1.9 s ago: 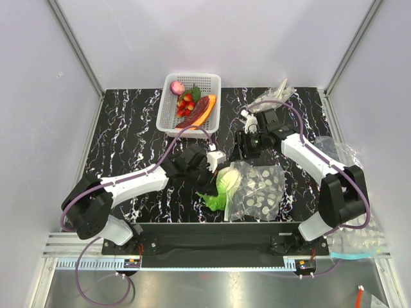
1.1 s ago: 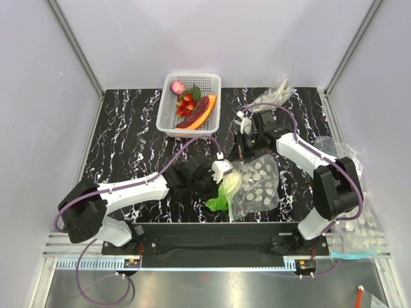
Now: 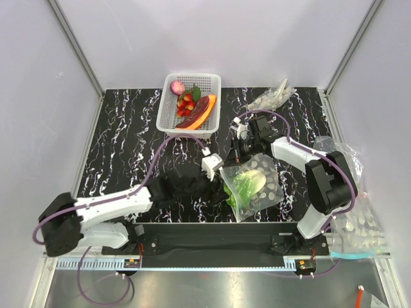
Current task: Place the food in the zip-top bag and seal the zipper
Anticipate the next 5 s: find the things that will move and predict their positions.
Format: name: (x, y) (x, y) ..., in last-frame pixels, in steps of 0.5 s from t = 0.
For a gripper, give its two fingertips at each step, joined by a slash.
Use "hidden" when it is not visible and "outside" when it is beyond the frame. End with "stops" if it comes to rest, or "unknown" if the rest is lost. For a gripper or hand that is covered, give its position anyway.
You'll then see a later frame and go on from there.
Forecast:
green lettuce head: (245, 187) (243, 187) (248, 180) (246, 180) (246, 180) (248, 178) (249, 178) (249, 178) (251, 177) (250, 173) (231, 171)
clear dotted zip-top bag: (252, 186) (252, 186) (253, 182) (251, 179) (251, 179) (252, 178) (252, 178) (251, 178) (251, 176) (250, 172) (232, 168)
robot's left gripper: (219, 185)/(229, 195) (216, 197)/(223, 201) (227, 188)/(236, 192) (210, 193)/(221, 197) (201, 180)/(212, 181) (203, 182)/(214, 182) (210, 179)/(219, 179) (213, 177)/(220, 177) (209, 175)/(217, 174) (205, 175)/(215, 175) (204, 168)/(214, 170)
robot's right gripper: (223, 166)/(223, 166) (223, 165)/(223, 165) (223, 165)/(223, 165) (223, 150)/(239, 148) (229, 176)/(241, 171) (233, 190)/(242, 185) (237, 187)/(237, 187) (231, 187)/(240, 183) (234, 194)/(248, 185) (246, 181)/(246, 181) (242, 164)/(242, 164)

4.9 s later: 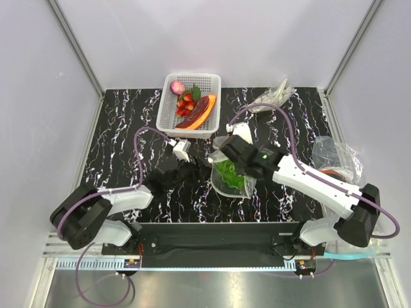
green lettuce head: (232, 172) (226, 166) (219, 164) (215, 164) (214, 169) (215, 169) (220, 160) (233, 147) (221, 148) (222, 155) (218, 171)
clear dotted zip-top bag: (233, 169) (228, 165) (222, 164) (217, 163) (215, 164) (216, 164) (219, 154) (232, 140) (225, 139) (218, 146) (218, 166)
robot's left gripper: (205, 169)/(215, 171) (190, 171)/(202, 174) (193, 172)/(204, 173) (204, 159)/(204, 159) (204, 166)/(204, 166) (204, 167)/(204, 167) (206, 154)/(206, 154) (222, 137)/(222, 137) (214, 136)/(214, 136) (206, 138)/(206, 138) (209, 161)/(209, 161)
robot's right gripper: (243, 165)/(243, 165) (237, 161)/(237, 161) (228, 158)/(228, 158) (223, 161)/(231, 160) (223, 159)/(236, 156) (229, 158)/(240, 155) (237, 148)/(237, 148) (245, 131)/(245, 131) (233, 129)/(233, 129) (225, 130)/(225, 130) (235, 153)/(246, 151)

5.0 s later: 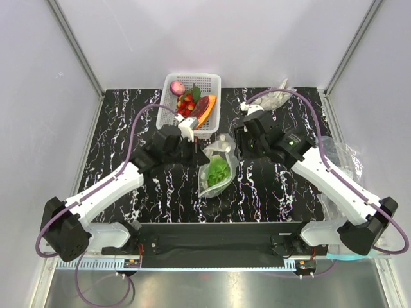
green lettuce head: (218, 171) (220, 169) (221, 168) (222, 167) (223, 167) (226, 164) (226, 166) (230, 164) (237, 163) (256, 172) (256, 171)
clear dotted zip-top bag: (218, 166) (219, 164) (220, 163) (220, 162) (221, 163) (224, 157) (224, 159) (228, 158) (234, 158) (250, 167) (249, 167)
robot's left gripper: (209, 160)/(209, 160) (211, 158)/(211, 158) (212, 156)/(212, 156) (213, 154)/(213, 154) (211, 151)/(211, 151) (216, 153)/(216, 153) (217, 150)/(217, 150) (214, 148)/(214, 148) (225, 154)/(225, 154) (212, 158)/(225, 160) (175, 125)/(195, 124)
robot's right gripper: (235, 153)/(246, 151) (232, 160)/(238, 159) (228, 158)/(234, 156) (230, 157)/(236, 155) (236, 158)/(236, 158) (236, 142)/(236, 142) (229, 151)/(240, 151) (234, 162)/(242, 161) (253, 146)/(253, 146) (247, 154)/(247, 154) (244, 151)/(244, 151)

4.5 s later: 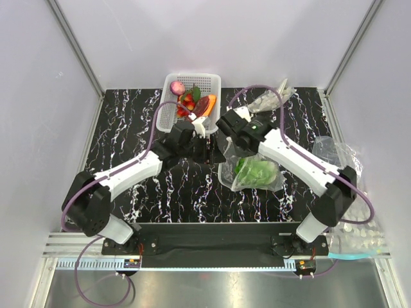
green lettuce head: (256, 172) (256, 171) (256, 170) (256, 169) (256, 169) (256, 168) (255, 167) (251, 167) (245, 166) stops
clear dotted zip-top bag: (250, 167) (249, 167) (249, 166) (249, 166) (249, 166) (249, 165) (248, 163) (246, 161) (240, 160) (237, 158) (242, 158)
pink onion: (177, 87) hidden hidden hidden hidden hidden (180, 96) (180, 96) (180, 96) (180, 96) hidden
red fruit bunch with leaves: (187, 102) (187, 102) (187, 102) (185, 104) (183, 108) (187, 118) (199, 137) (214, 151) (221, 153) (216, 141) (201, 119)
robot's left gripper: (213, 159)/(225, 160) (177, 129)/(196, 128) (170, 96)/(189, 95) (179, 104)/(189, 104) (178, 105)/(184, 105) (175, 93)/(182, 93) (190, 122)/(197, 123) (210, 137)/(215, 140) (220, 139)/(225, 142) (208, 121)/(214, 123) (195, 104)/(202, 104)
robot's right gripper: (248, 152)/(248, 152) (244, 152)/(244, 152) (243, 147)/(243, 147) (243, 146)/(243, 146) (244, 146)/(244, 146) (245, 145)/(245, 145) (246, 141)/(246, 141) (243, 142)/(243, 142) (243, 141)/(243, 141) (249, 142)/(249, 142) (259, 142)/(259, 142)

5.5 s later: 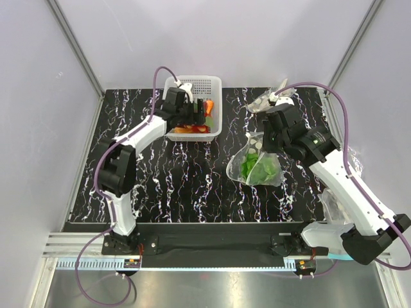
green lettuce head: (259, 167) (250, 166) (255, 168) (253, 168) (252, 168) (252, 169) (252, 169) (248, 172) (246, 174) (245, 173) (243, 172)
clear dotted zip-top bag: (255, 162) (248, 159) (251, 161) (250, 161) (250, 161) (249, 162) (249, 162) (245, 165) (244, 166) stops
white perforated basket: (191, 108) (191, 108) (190, 108) (190, 108) (190, 108) (190, 108) (190, 108) (191, 108) (183, 123) (178, 135) (178, 137)
pink onion: hidden (180, 96) hidden hidden hidden hidden (198, 95) (197, 94) (184, 109) (173, 120) hidden
red fruit bunch with leaves: (198, 121) (196, 121) (195, 120) (195, 120) (195, 120) (195, 120) (196, 121) (196, 122) (190, 140) (187, 153) (187, 155)
maroon and orange food slab: (196, 117) (196, 117) (195, 117) (195, 117) (195, 117) (195, 117) (195, 117) (196, 117) (187, 132) (182, 144) (182, 146)
robot's left gripper: (187, 119)/(204, 120) (170, 85)/(189, 85) (174, 98)/(190, 105) (176, 91)/(192, 99) (178, 88)/(193, 97) (181, 96)/(190, 105) (183, 104)/(187, 107) (174, 121)/(180, 124) (169, 141)/(175, 143) (159, 158)/(171, 160) (157, 136)/(179, 137)
robot's right gripper: (265, 143)/(265, 143) (264, 143)/(264, 143) (263, 143)/(263, 143) (262, 144)/(262, 144) (261, 144)/(261, 144) (260, 145)/(260, 145) (260, 145)/(260, 145) (258, 146)/(258, 146) (256, 148)/(256, 148) (252, 147)/(252, 147) (251, 147)/(251, 147)

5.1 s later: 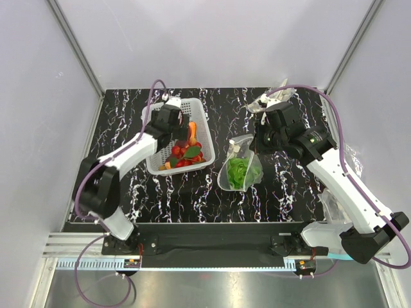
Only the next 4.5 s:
green lettuce head: (243, 172) (245, 173) (245, 173) (246, 173) (244, 170) (245, 168) (251, 167) (255, 164) (254, 166) (247, 167)
clear dotted zip-top bag: (241, 165) (242, 165) (243, 166) (243, 165) (241, 163) (241, 161) (246, 160) (248, 158) (248, 160) (243, 163)
pink onion: hidden hidden (173, 123) (174, 125) (198, 132) (224, 143) (240, 147) (238, 164) (235, 173) (238, 179)
robot's left gripper: (161, 131)/(181, 133) (159, 119)/(179, 122) (165, 122)/(183, 125) (164, 125)/(180, 127) (178, 117)/(194, 120) (223, 140)/(234, 150) (236, 146)/(249, 154) (242, 142)/(256, 148) (239, 144)/(255, 150) (211, 142)/(230, 150)

